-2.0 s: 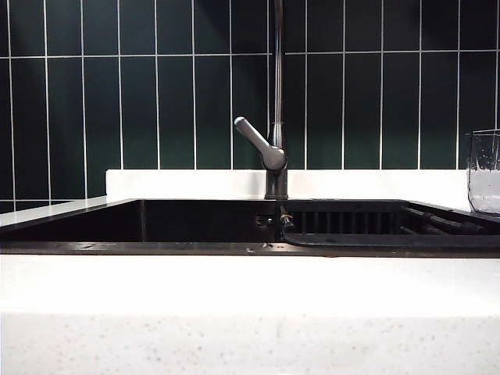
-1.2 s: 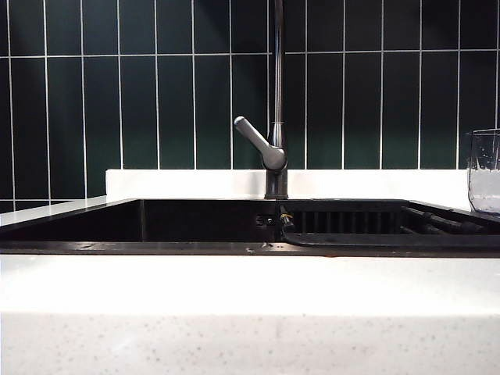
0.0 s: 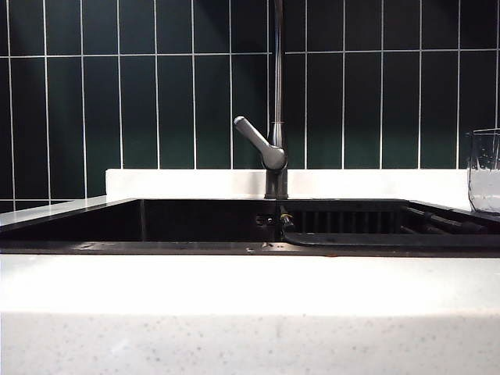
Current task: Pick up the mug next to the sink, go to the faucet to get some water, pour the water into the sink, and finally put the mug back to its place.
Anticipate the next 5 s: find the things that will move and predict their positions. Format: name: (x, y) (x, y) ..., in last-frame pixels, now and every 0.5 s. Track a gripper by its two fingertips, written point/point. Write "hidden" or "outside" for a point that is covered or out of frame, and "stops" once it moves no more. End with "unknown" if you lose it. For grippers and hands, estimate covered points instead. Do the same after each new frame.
clear faceted mug: (494, 172) (494, 172) (494, 172) (494, 172) (485, 170) (489, 169) (491, 152) (426, 99) (355, 48) (300, 44) (277, 31)
robot's left gripper: outside outside outside outside outside outside outside outside outside outside (73, 3)/(73, 3)
robot's right gripper: outside outside outside outside outside outside outside (472, 81)/(474, 81) (374, 45)/(376, 46) (318, 51)/(319, 52) (292, 36)/(293, 37)

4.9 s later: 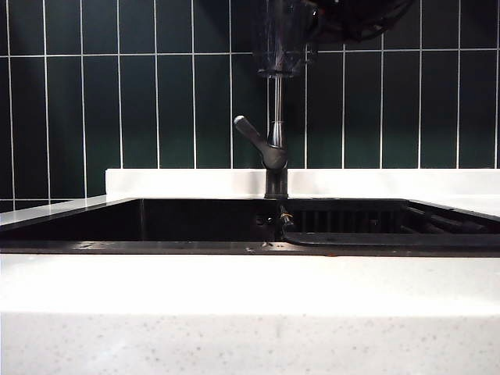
clear faceted mug: (280, 33) (273, 25) (271, 16) (270, 15) (270, 16) (270, 17) stops
robot's left gripper: outside (124, 56)/(124, 56) (171, 101)/(171, 101) (196, 109)/(196, 109) (220, 121)/(232, 109) (240, 125)/(251, 114) (251, 126)/(259, 113) (253, 126)/(259, 112) (255, 126)/(258, 113) (254, 126)/(261, 114) (249, 132)/(257, 123)
robot's right gripper: (298, 37)/(299, 37) (291, 33)/(292, 34) (290, 16)/(291, 16) (288, 18)/(289, 19) (288, 21)/(289, 22) stops

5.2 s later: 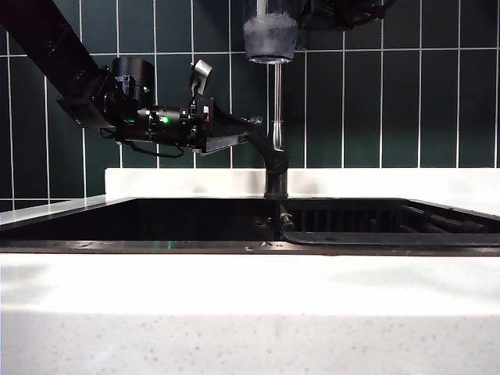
clear faceted mug: (272, 21) (271, 23) (271, 25) (270, 26) (270, 26) (272, 36) (286, 68) (310, 116) (331, 135) (357, 142) (373, 142)
robot's left gripper: (250, 136)/(258, 128) (248, 137)/(257, 130) (241, 141)/(253, 137) (238, 139)/(251, 134) (230, 135)/(239, 128) (220, 82)/(220, 82) (207, 26)/(207, 26) (198, 21)/(198, 21) (196, 13)/(196, 13) (195, 12)/(195, 12) (195, 9)/(195, 9)
robot's right gripper: (288, 23)/(289, 24) (288, 26)/(289, 26) (286, 27)/(288, 28) (286, 27)/(288, 28) (286, 27)/(288, 28) (286, 33)/(287, 34) (295, 76)/(296, 76) (318, 115)/(319, 115) (333, 127)/(334, 127) (348, 125)/(349, 124) (355, 125)/(355, 124)

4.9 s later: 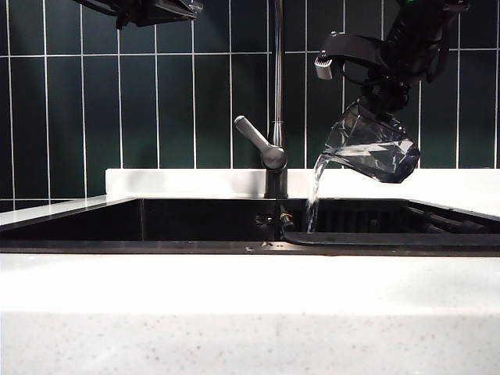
clear faceted mug: (372, 142) (381, 139) (385, 135) (380, 124) (376, 119) (372, 108) (385, 109) (424, 120) (450, 140) (456, 150) (459, 157)
robot's left gripper: (195, 9)/(195, 9) (195, 9)/(195, 9) (195, 11)/(195, 11) (194, 14)/(194, 14) (194, 18)/(194, 18) (194, 19)/(194, 19) (194, 19)/(194, 19) (193, 11)/(193, 11) (191, 3)/(191, 3) outside outside
robot's right gripper: (355, 125)/(356, 124) (357, 121)/(357, 120) (358, 117)/(358, 116) (347, 106)/(347, 104) (338, 97)/(337, 95) (336, 84)/(336, 82) (381, 88)/(382, 87) (438, 107)/(439, 107) (475, 131)/(477, 130) (478, 148)/(480, 148) (489, 153)/(491, 153)

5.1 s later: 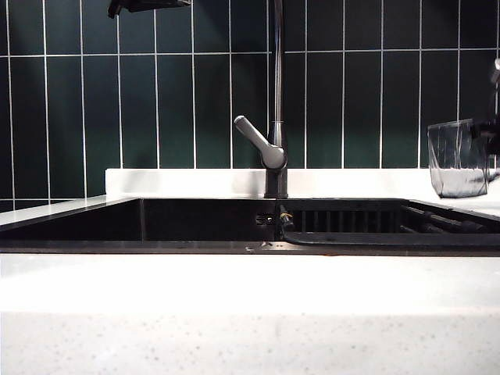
clear faceted mug: (460, 159) (463, 163) (467, 168) (468, 169) stops
robot's right gripper: (484, 156)/(486, 156) (488, 162)/(490, 162) (493, 167)/(495, 167) (487, 175)/outside (498, 165)/outside outside outside outside outside stops

